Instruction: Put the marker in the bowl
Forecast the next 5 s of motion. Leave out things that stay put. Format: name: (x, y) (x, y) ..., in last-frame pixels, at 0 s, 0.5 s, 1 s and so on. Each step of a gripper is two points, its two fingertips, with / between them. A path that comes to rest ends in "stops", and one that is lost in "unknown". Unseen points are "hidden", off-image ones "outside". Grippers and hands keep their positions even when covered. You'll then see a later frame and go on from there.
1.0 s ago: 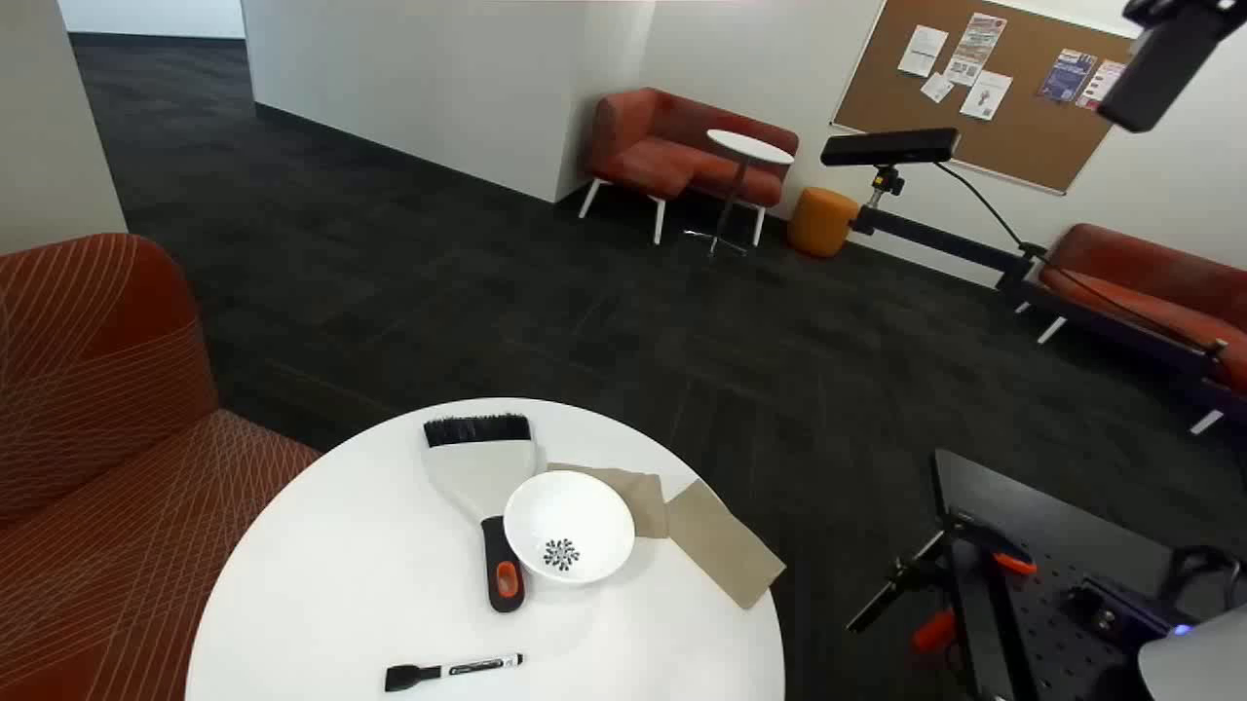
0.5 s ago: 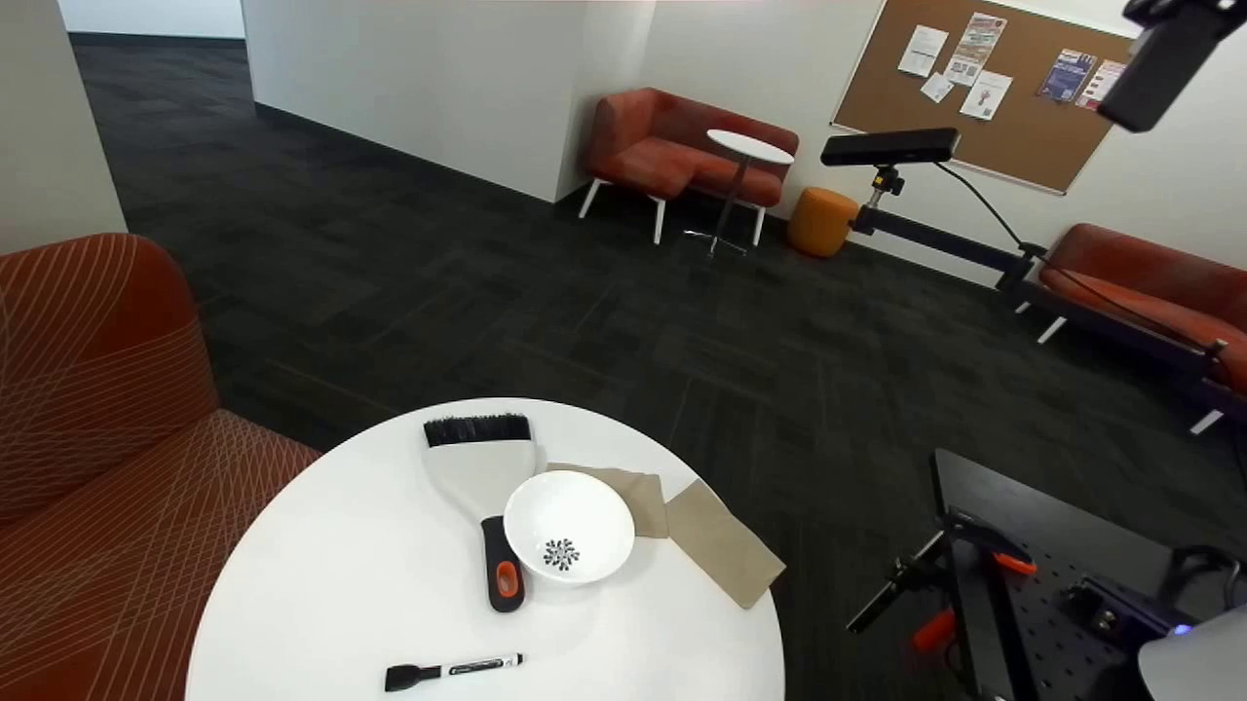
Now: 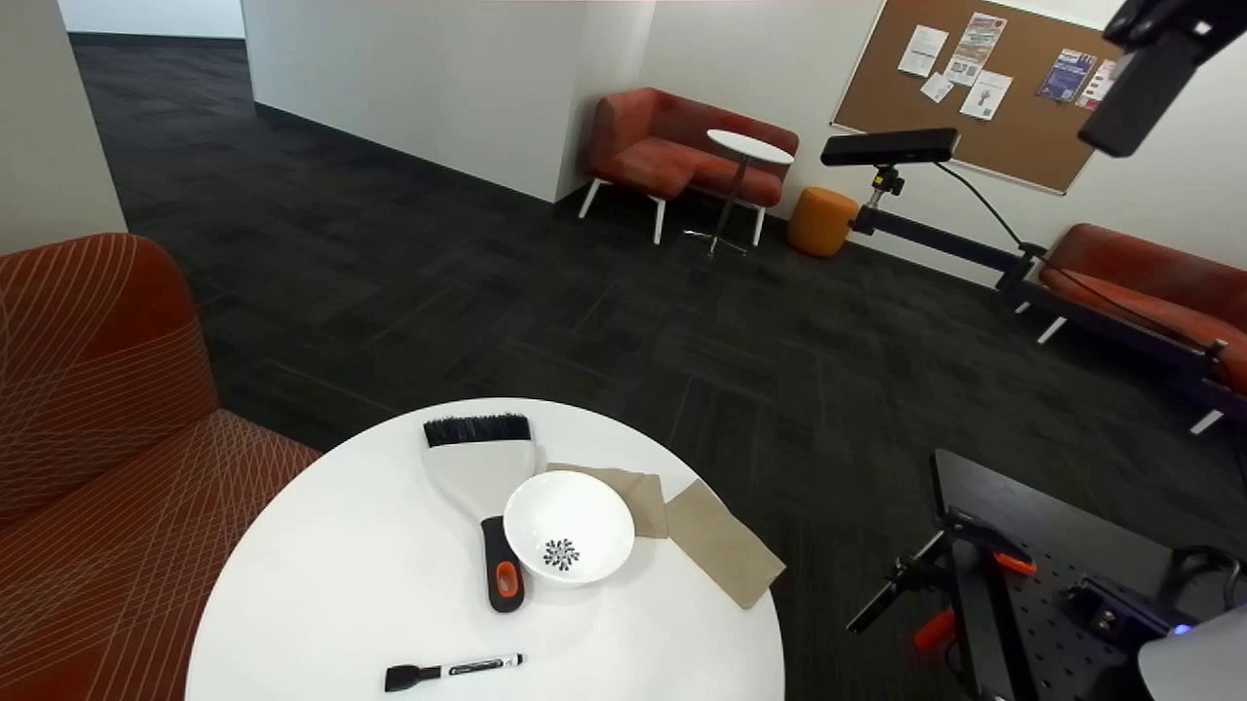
gripper: (1099, 141)/outside (917, 248)/(1052, 312) (757, 335)/(809, 435) (689, 416)/(719, 525) (676, 421)/(703, 530) (626, 452)/(648, 561) (551, 504)/(569, 603) (498, 533)/(507, 625) (465, 574)/(469, 668) (459, 596)/(463, 688) (459, 604)/(462, 696)

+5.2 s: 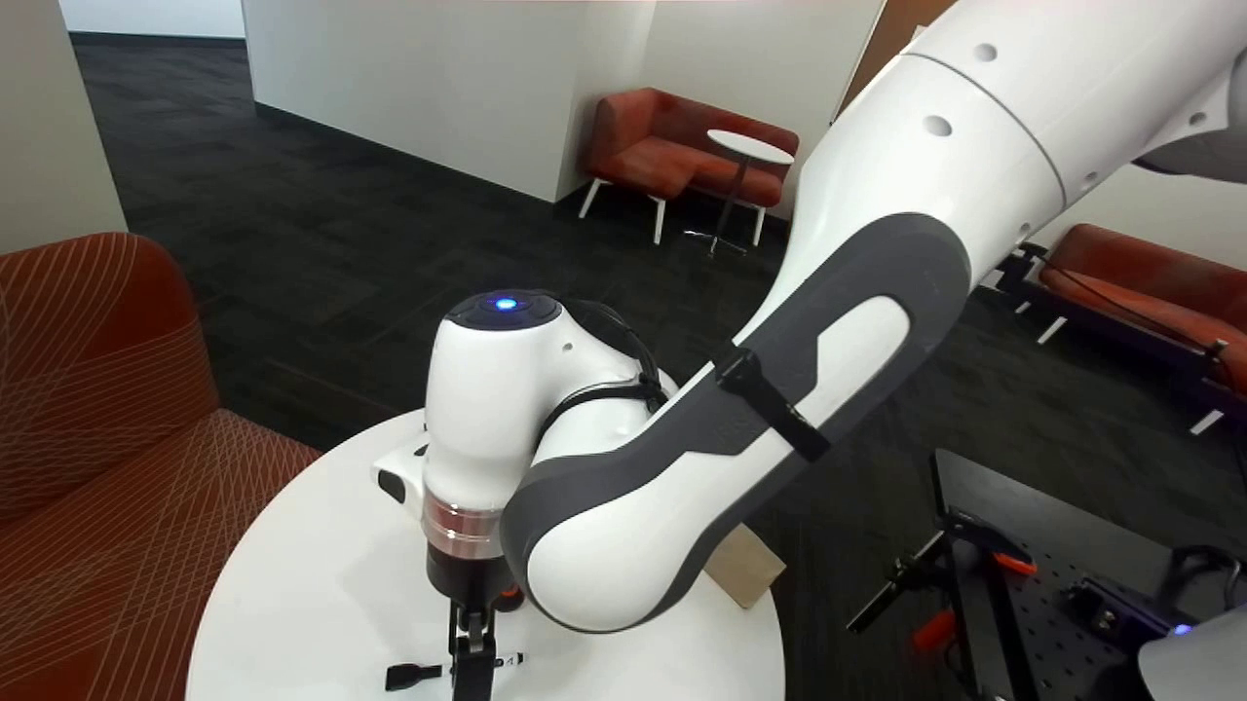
black and white marker: (454, 670) (454, 670) (454, 670) (454, 662) (428, 624) (427, 568) (482, 512) (534, 461) (539, 485) (544, 509) (548, 530)
gripper: (462, 608)/(465, 699) (467, 614)/outside (471, 615)/(473, 692) (468, 640)/(468, 666) (456, 637)/(455, 648) (413, 528)/(409, 539) (489, 452)/(484, 460) (547, 462)/(542, 469) (567, 490)/(562, 497) (578, 489)/(555, 525) (577, 471)/(539, 529)

